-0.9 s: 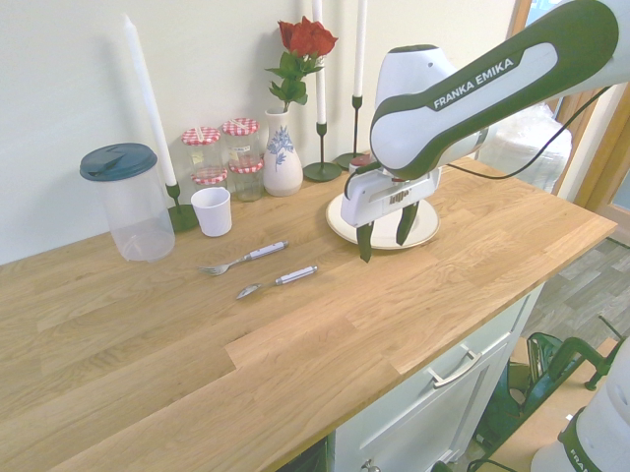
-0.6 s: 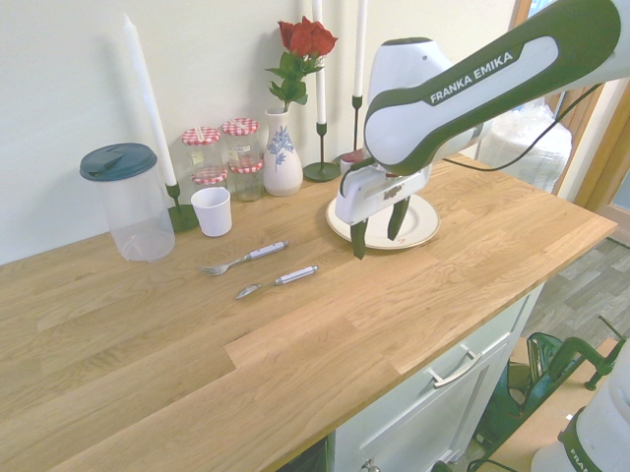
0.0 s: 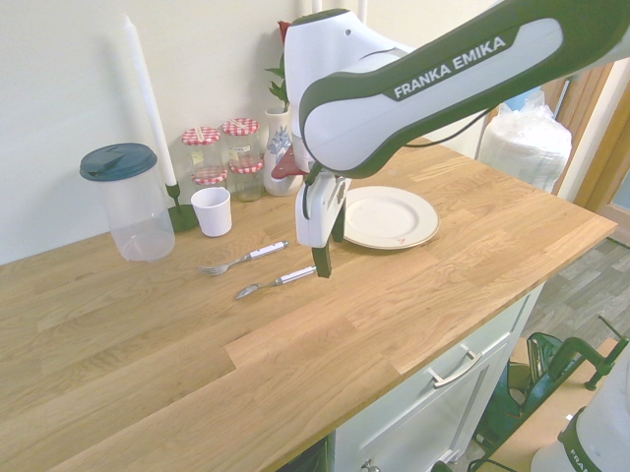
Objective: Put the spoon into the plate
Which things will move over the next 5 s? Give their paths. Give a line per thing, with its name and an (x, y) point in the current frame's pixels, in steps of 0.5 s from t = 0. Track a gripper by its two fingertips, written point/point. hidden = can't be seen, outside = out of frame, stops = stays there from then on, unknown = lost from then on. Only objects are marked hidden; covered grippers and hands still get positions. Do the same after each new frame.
spoon with white handle: (278, 282) (278, 282) (278, 282) (278, 282) (278, 282) (278, 282) (278, 282) (278, 283) (278, 285) (280, 267) (287, 208)
robot gripper: (325, 276)/(338, 242) (311, 289)/(306, 255) (294, 294)/(286, 263) (295, 295)/(285, 265) (297, 296)/(285, 267) (299, 299)/(288, 270) (301, 298)/(291, 273) (304, 295)/(296, 278) (306, 288)/(300, 277) (309, 264)/(306, 258) (316, 208)/(316, 202)

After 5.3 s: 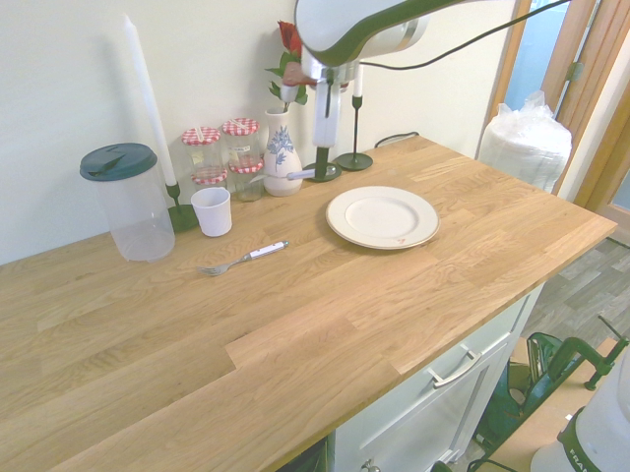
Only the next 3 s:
spoon with white handle: (290, 176) (348, 159) (364, 176) (378, 194) (390, 211) (388, 215) (387, 218)
robot gripper: (320, 178)/(321, 172) (371, 167)/(375, 162) (382, 186)/(388, 182) (390, 207)/(397, 204) (397, 225)/(405, 223) stops

